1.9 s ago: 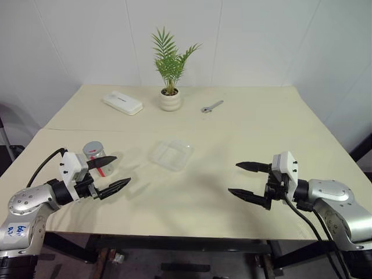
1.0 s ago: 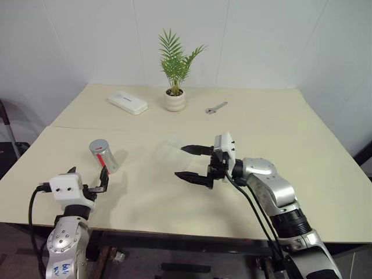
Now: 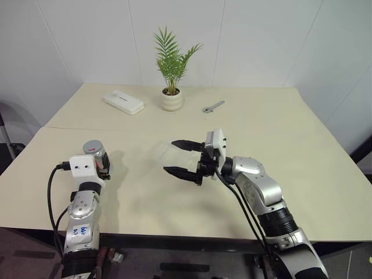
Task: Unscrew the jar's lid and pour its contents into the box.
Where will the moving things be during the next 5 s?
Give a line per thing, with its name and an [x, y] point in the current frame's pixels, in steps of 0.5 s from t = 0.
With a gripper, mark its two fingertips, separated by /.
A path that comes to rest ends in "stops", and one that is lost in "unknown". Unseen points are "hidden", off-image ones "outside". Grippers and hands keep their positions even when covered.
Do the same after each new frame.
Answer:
silver jar with red stripe: [98, 159] [122, 147] [151, 172] [153, 171] [159, 171] [165, 173] [159, 171] stops
grey lid with red mark: [93, 148] [117, 135] [148, 156] [150, 156] [156, 154] [163, 155] [157, 155] stops
left gripper: [86, 154]/[106, 152] [112, 142]/[129, 144] [141, 163]/[156, 172] [145, 162]/[160, 170] [153, 159]/[165, 170] [160, 160]/[170, 174] [153, 158]/[164, 172] stops
right gripper: [171, 143]/[163, 168] [165, 132]/[155, 155] [137, 139]/[126, 164] [141, 143]/[132, 161] [144, 144]/[143, 162] [146, 148]/[152, 167] [136, 138]/[137, 166] [157, 132]/[156, 157] [178, 127]/[175, 148] [167, 127]/[167, 150] [147, 134]/[144, 160]

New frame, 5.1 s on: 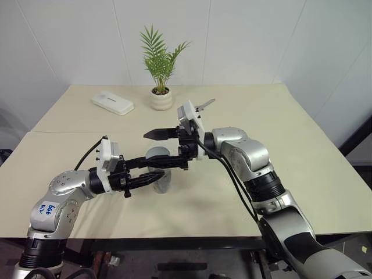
right gripper: [143, 136]/[140, 162] [152, 139]/[151, 163] [164, 133]/[164, 156] [179, 127]/[179, 148] [147, 138]/[145, 162] [145, 137]/[142, 161] [181, 127]/[178, 146] [170, 123]/[171, 146] [159, 133]/[160, 157] [158, 135]/[159, 159] [157, 138]/[158, 162]

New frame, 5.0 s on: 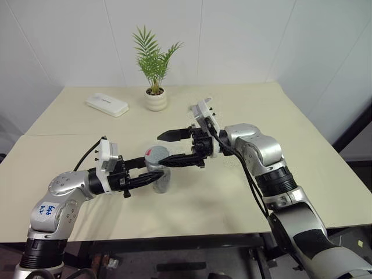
silver jar with red stripe: [159, 171] [159, 172] [159, 172] [158, 174] [155, 162] [130, 131] [128, 127] [131, 120] [130, 119] [116, 113] [89, 135]
grey lid with red mark: [157, 155] [157, 156] [157, 157] [187, 127] [221, 160] [219, 165] stops
left gripper: [153, 159]/[164, 173] [154, 160]/[165, 173] [154, 160]/[165, 174] [152, 163]/[163, 176] [149, 151]/[160, 163] [123, 121]/[136, 128] [126, 122]/[136, 124] [133, 122]/[139, 116] [131, 121]/[139, 118] [117, 116]/[124, 110] [82, 134]/[95, 129]
right gripper: [157, 138]/[158, 162] [152, 142]/[153, 163] [144, 147]/[145, 166] [177, 119]/[175, 130] [219, 151]/[209, 160] [204, 132]/[197, 152] [197, 146]/[190, 167] [199, 147]/[191, 166] [196, 146]/[187, 165] [194, 146]/[185, 164] [195, 143]/[186, 162]

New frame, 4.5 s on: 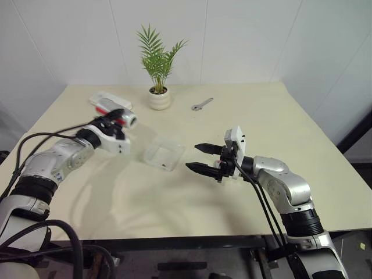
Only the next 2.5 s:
silver jar with red stripe: [116, 113] [89, 135] [62, 156] [62, 157] [61, 158] [59, 159]
left gripper: [117, 116]/[124, 110] [82, 134]/[95, 129] [46, 152]/[66, 148] [61, 154]/[81, 161] [80, 154]/[96, 175] [94, 150]/[107, 178]
right gripper: [194, 146]/[185, 164] [195, 143]/[186, 162] [196, 140]/[187, 160] [202, 142]/[197, 165] [213, 145]/[211, 172] [221, 152]/[221, 180]

